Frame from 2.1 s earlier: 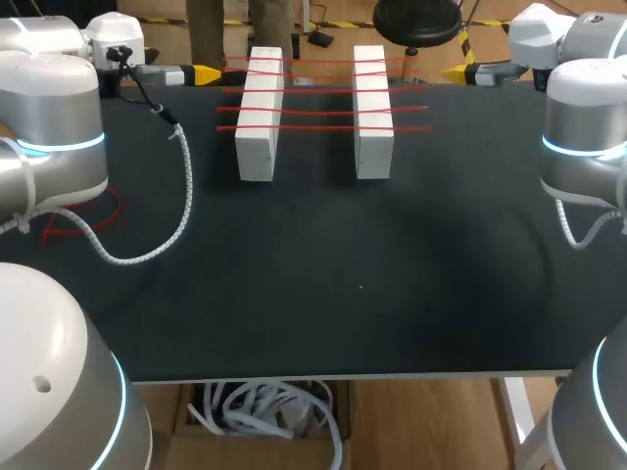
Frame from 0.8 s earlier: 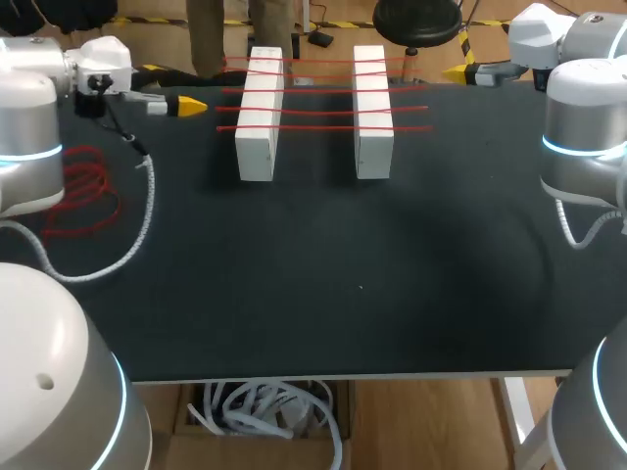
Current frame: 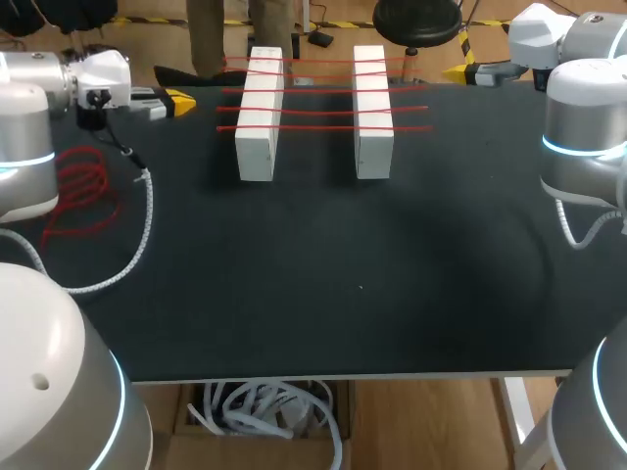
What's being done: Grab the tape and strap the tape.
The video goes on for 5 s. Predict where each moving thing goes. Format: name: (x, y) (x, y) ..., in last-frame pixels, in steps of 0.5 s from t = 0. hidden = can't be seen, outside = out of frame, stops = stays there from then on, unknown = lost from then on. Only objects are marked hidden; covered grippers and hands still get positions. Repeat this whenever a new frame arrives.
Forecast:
robot's left gripper: (186, 102) (187, 107) (192, 113) (200, 118) (205, 123) (209, 129) (213, 128) (213, 127) (212, 126) (216, 127) (219, 126)

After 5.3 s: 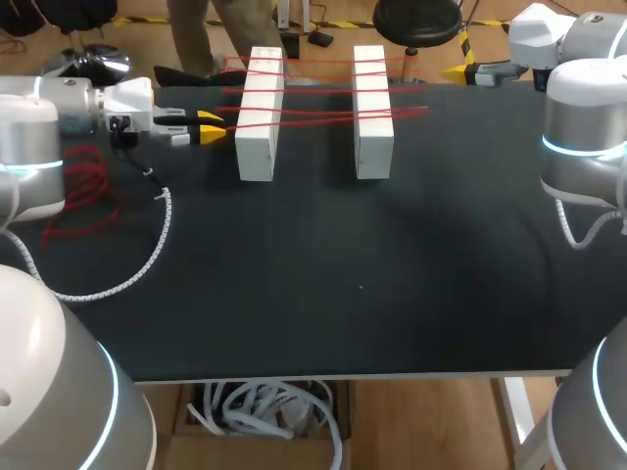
red cord: (323, 120) (322, 117) (319, 117) (314, 94) (310, 71) (307, 40) (309, 12) (317, 9) (339, 8) (365, 6) (391, 3)
robot's left gripper: (217, 126) (217, 128) (212, 117) (201, 84) (200, 51) (203, 20) (212, 2) (212, 2) outside outside outside

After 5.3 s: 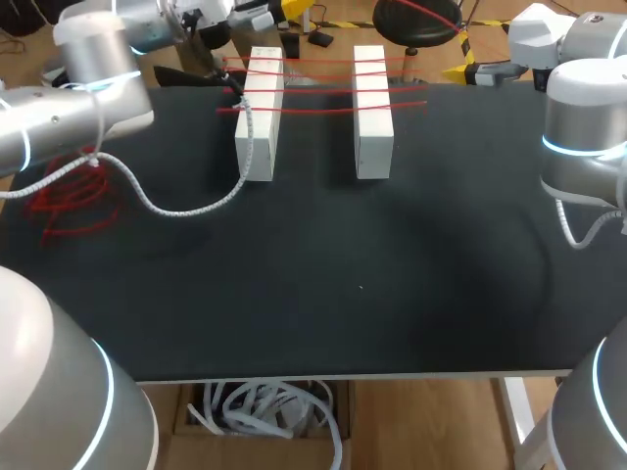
red cord: (407, 2) (409, 2) (411, 2) (413, 2) (416, 1) (421, 1) (423, 0) (407, 4) (411, 3) (418, 1) (413, 3)
robot's right gripper: (475, 52) (475, 52) (475, 52) (487, 52) (478, 47) (476, 41) (470, 58) (449, 48) (472, 52) (483, 49) (494, 49)

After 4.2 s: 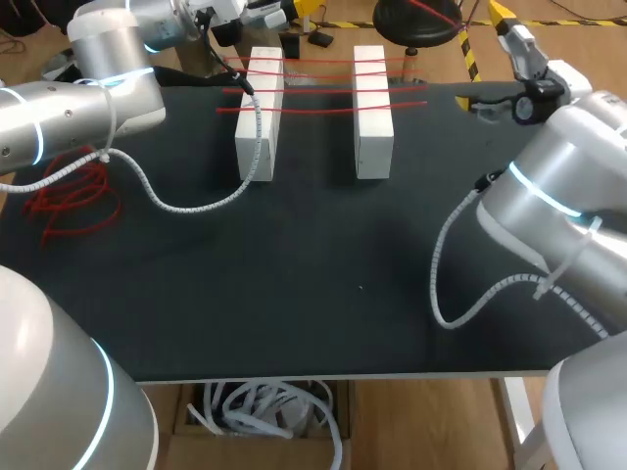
red cord: (413, 2) (421, 1) (410, 4) (413, 2) (415, 2) (417, 1) (419, 1) (419, 1) (419, 7) (419, 4) (417, 15)
robot's right gripper: (474, 55) (490, 53) (493, 42) (487, 40) (489, 42) (492, 45) (501, 49) (505, 47) (503, 43) stops

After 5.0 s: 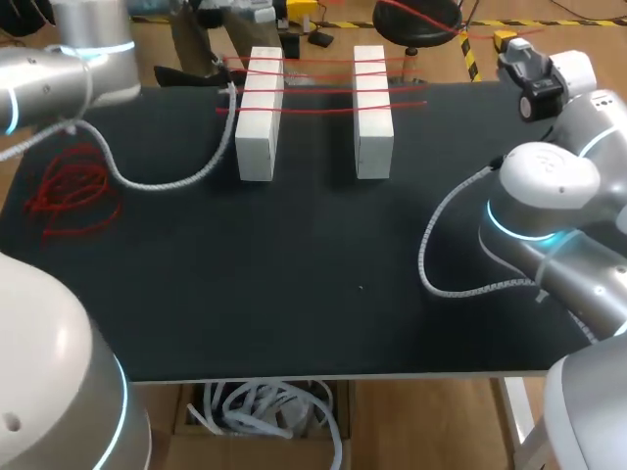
red cord: (417, 15) (416, 36) (416, 35) (417, 36) (416, 38) (415, 46) (414, 55) (412, 64) stops
robot's left gripper: (310, 0) outside outside outside outside outside outside outside outside (363, 5) outside

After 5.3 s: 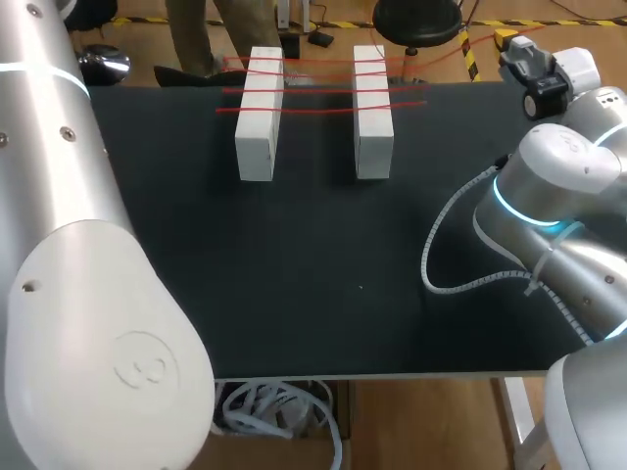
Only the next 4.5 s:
red cord: (409, 66) (409, 66) (410, 65) (413, 61) (417, 53) (419, 46) (419, 44) (419, 43) (417, 43) (411, 43)
robot's right gripper: (499, 40) (499, 40) (502, 42) (500, 30) (509, 29) (521, 21) (520, 24) (514, 7) outside outside

